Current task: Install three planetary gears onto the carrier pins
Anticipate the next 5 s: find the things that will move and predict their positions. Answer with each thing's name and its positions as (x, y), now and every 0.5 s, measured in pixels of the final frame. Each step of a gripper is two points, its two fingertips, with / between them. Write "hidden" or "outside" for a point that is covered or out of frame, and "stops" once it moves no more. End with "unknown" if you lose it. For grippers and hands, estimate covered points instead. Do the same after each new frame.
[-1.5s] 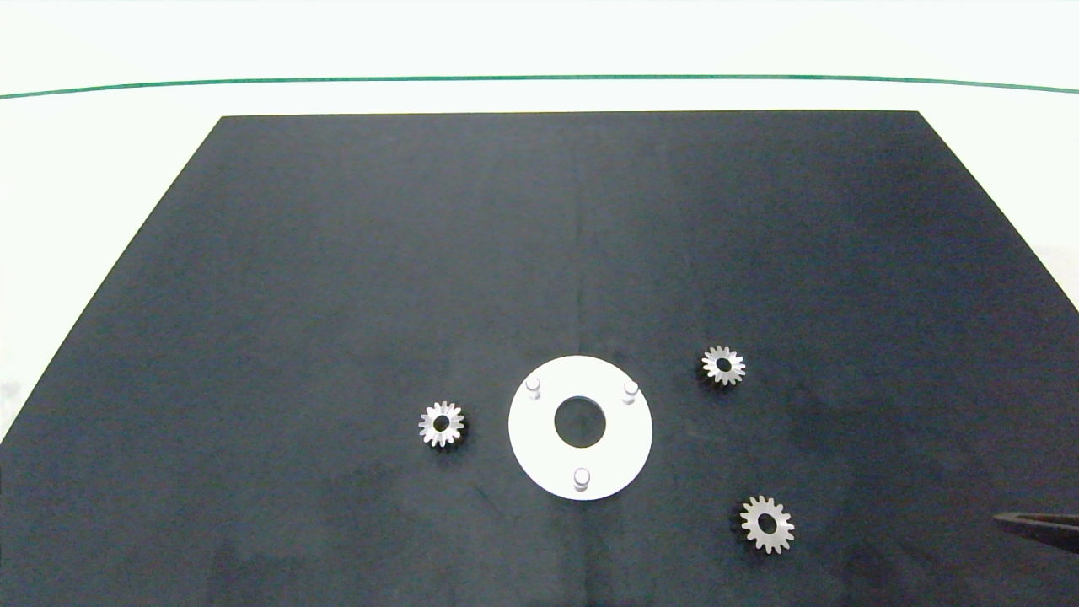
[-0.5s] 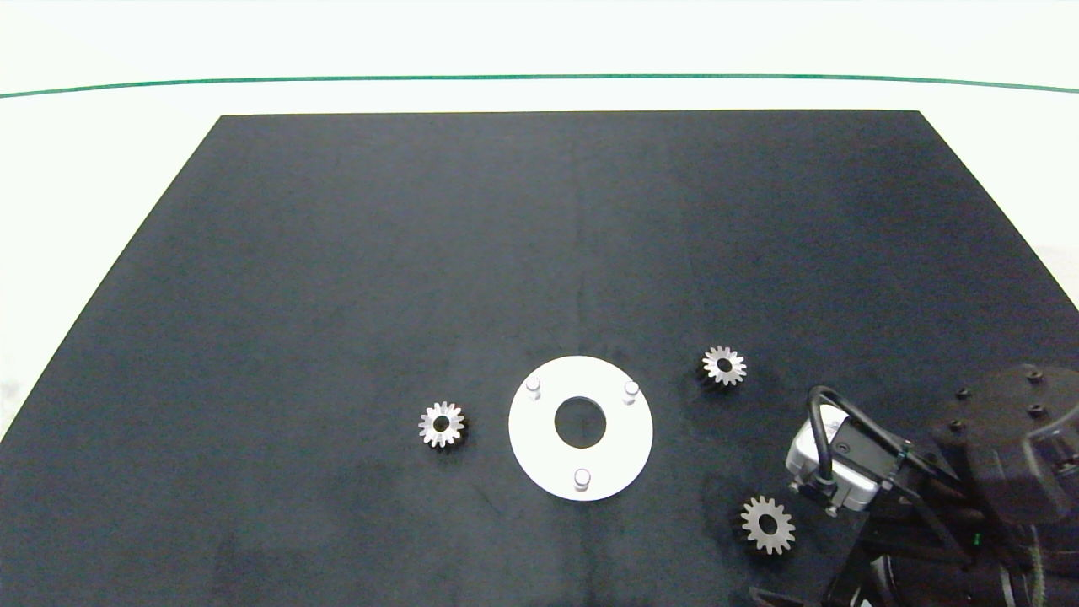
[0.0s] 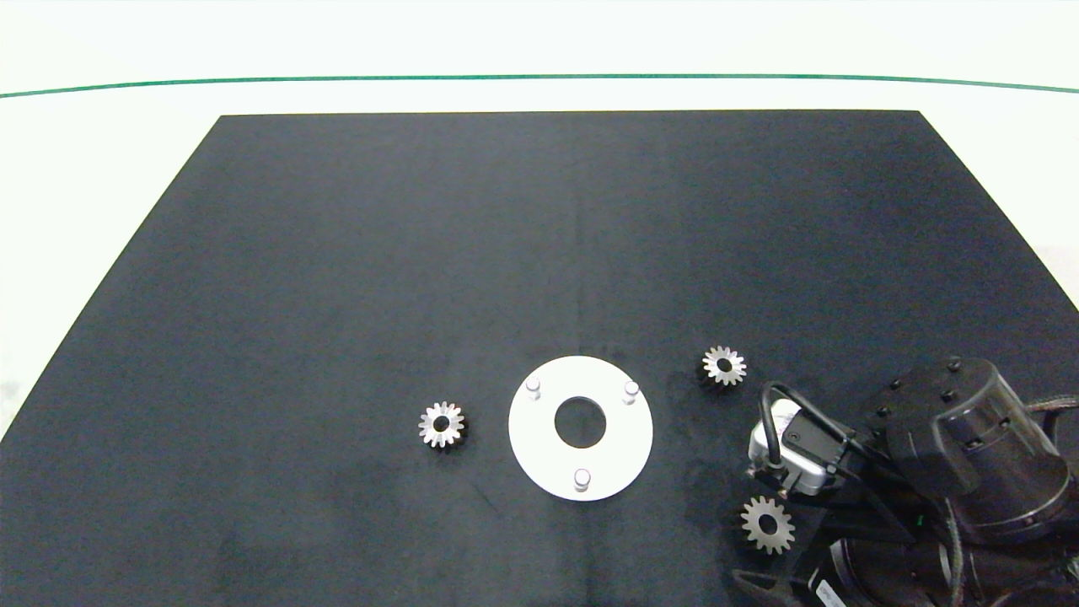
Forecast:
silver metal gear: (767, 524) (766, 523) (766, 522) (765, 521) (765, 521) (766, 521) (770, 523) (772, 510) (747, 488) (680, 482) (615, 475)
robot's right gripper: (738, 564)/(785, 493) (744, 547)/(783, 492) (745, 534)/(775, 493) (739, 524)/(759, 497) (745, 522)/(756, 507) (751, 519)/(754, 515) (755, 515)/(755, 515) (756, 496)/(756, 496) (724, 473)/(724, 473) (651, 474)/(651, 474) (600, 467)/(600, 467)

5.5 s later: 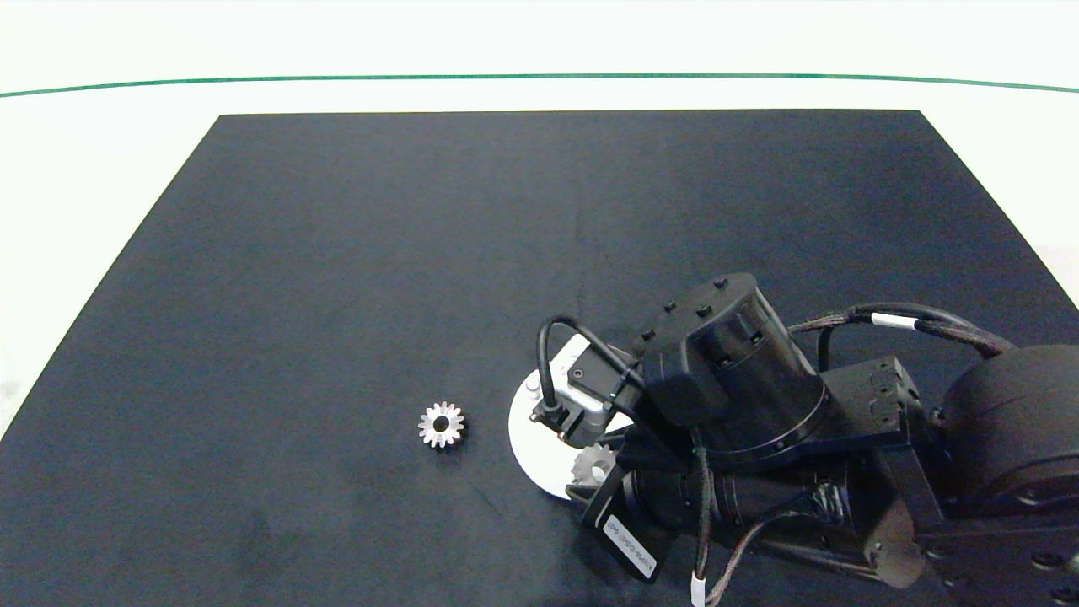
robot's right gripper: (585, 462)/(585, 462) (573, 457)/(573, 457) (571, 464)/(571, 464) (571, 468)/(571, 468) (536, 520)/(600, 424) (582, 453)/(653, 369) (743, 393)/(817, 342) (721, 385)/(791, 339) (698, 383)/(757, 344) (696, 379)/(744, 347) (698, 372)/(735, 348)

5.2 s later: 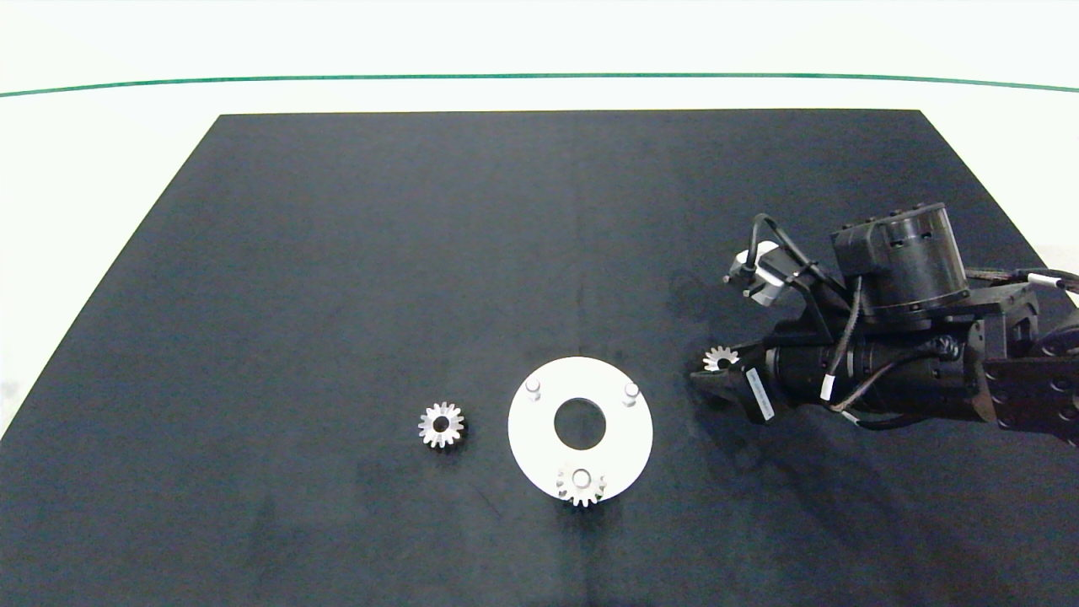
silver metal gear: (722, 366) (720, 368) (720, 368) (720, 368) (727, 371) (720, 356) (683, 361) (649, 373) (637, 381) (631, 387) (628, 391)
robot's right gripper: (699, 371)/(732, 350) (702, 374)/(726, 358) (707, 371)/(720, 363) (712, 369)/(717, 365) (721, 365)/(725, 362) (716, 357)/(720, 353) (673, 349)/(677, 345) (634, 382)/(638, 378) (630, 381)/(634, 377) (592, 416)/(657, 348) (592, 413)/(657, 347)

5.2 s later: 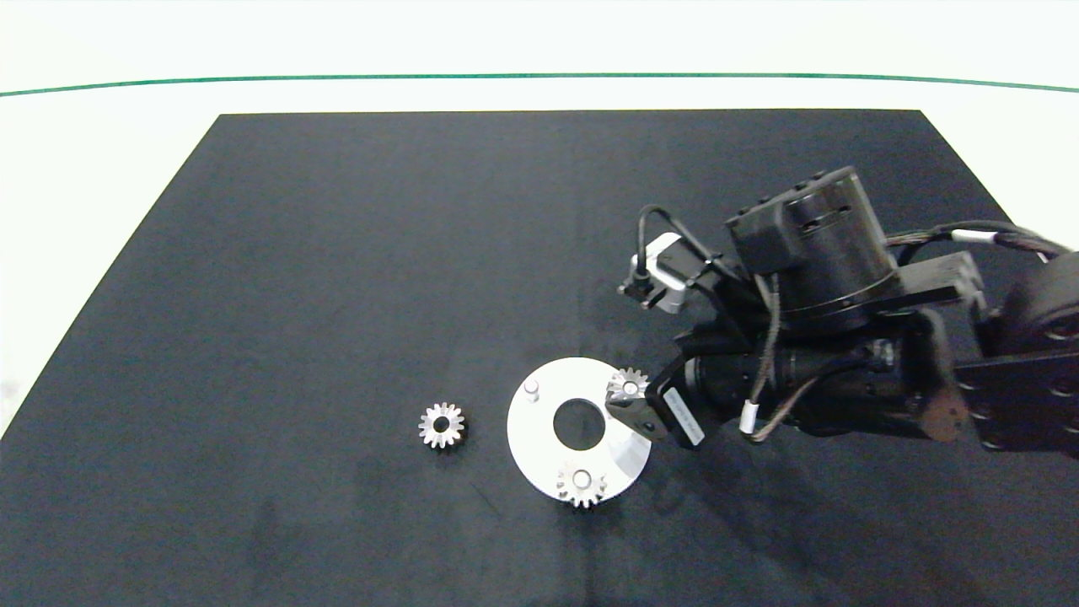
robot's left gripper: outside outside/(105, 541) (193, 395)/(287, 453) (269, 386)/(350, 451) (352, 394)/(427, 465) (394, 401)/(467, 473) (402, 407)/(472, 475) (410, 405)/(469, 461) (415, 411)/(463, 457) (421, 416)/(457, 451) (433, 412)/(459, 436)
robot's right gripper: (621, 396)/(692, 331) (879, 476)/(970, 400) (985, 525)/outside (993, 535)/outside (993, 535)/outside (994, 534)/outside (999, 533)/outside (997, 534)/outside (1008, 531)/outside stops

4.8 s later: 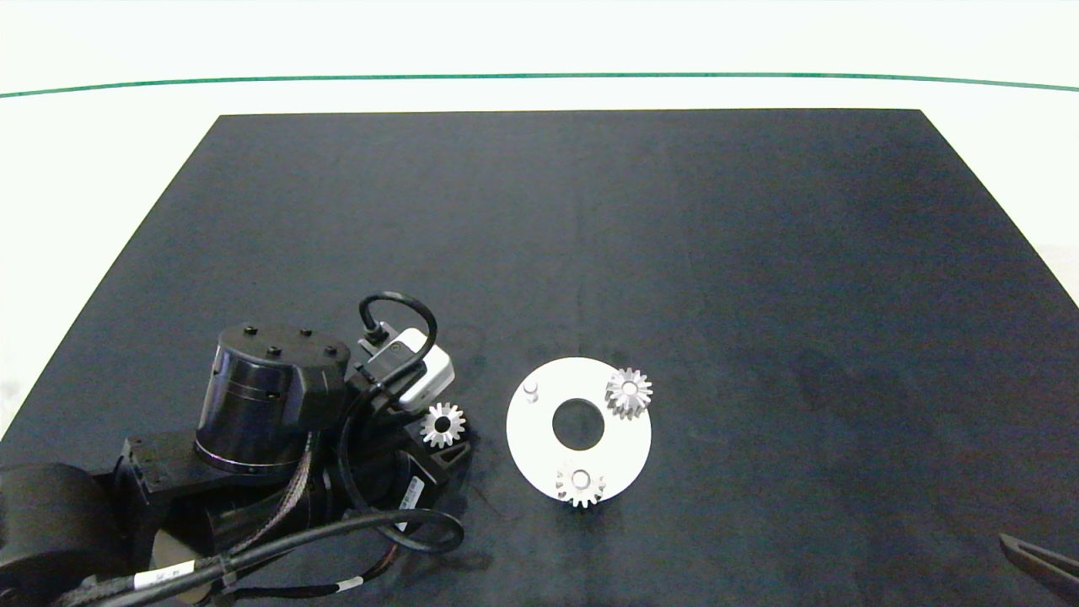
silver metal gear: (443, 425) (448, 423) (448, 423) (450, 425) (450, 427) (450, 430) (450, 411) (464, 386) (493, 379) (523, 372) (528, 372)
robot's left gripper: (427, 414)/(457, 443) (439, 418)/(458, 435) (445, 426)/(454, 434) (449, 430)/(449, 430) (450, 433)/(450, 433) (448, 434)/(448, 434) (451, 412)/(451, 412) (464, 389)/(464, 389) (492, 381)/(492, 381) (522, 375)/(522, 375) (537, 380)/(537, 380)
robot's right gripper: (1008, 535)/outside (1010, 535)/outside (1011, 535)/outside (1012, 535)/outside (1015, 534)/outside (1016, 538)/outside (1027, 535)/outside (1032, 535)/outside (1042, 528)/outside (1049, 525)/outside (1055, 524)/outside

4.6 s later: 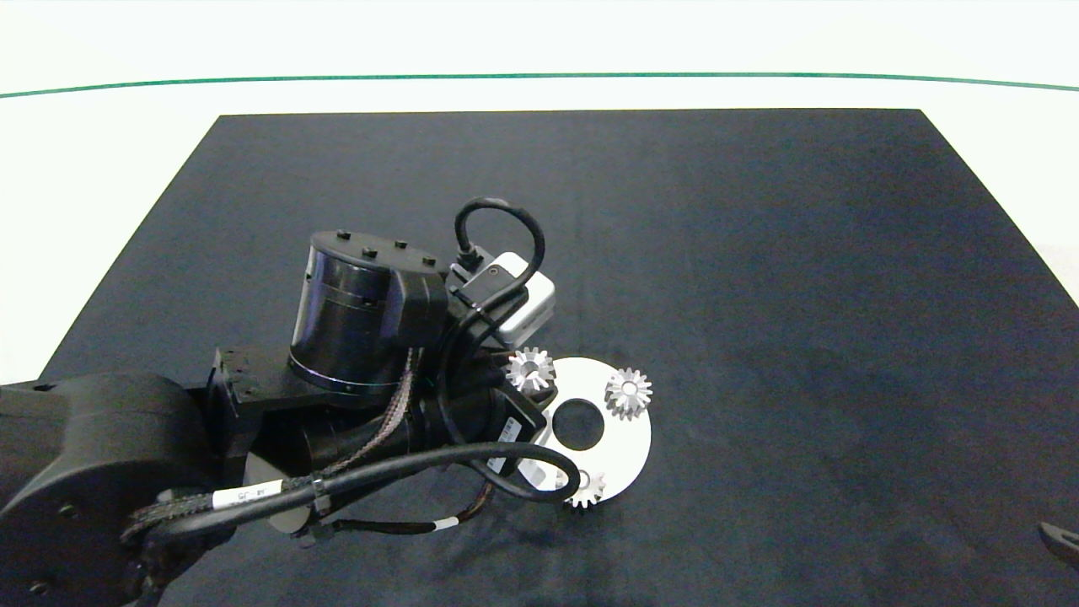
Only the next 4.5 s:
robot's left gripper: (529, 373)/(529, 373) (536, 379)/(536, 379) (530, 376)/(530, 376) (525, 375)/(525, 375) (525, 378)/(525, 378) (526, 380)/(526, 380) (493, 344)/(566, 412) (494, 346)/(566, 415) (405, 302)/(488, 368) (24, 315)/(169, 373)
robot's right gripper: (1051, 525)/outside (1057, 525)/outside (1065, 526)/outside (1075, 526)/outside outside outside outside outside outside outside

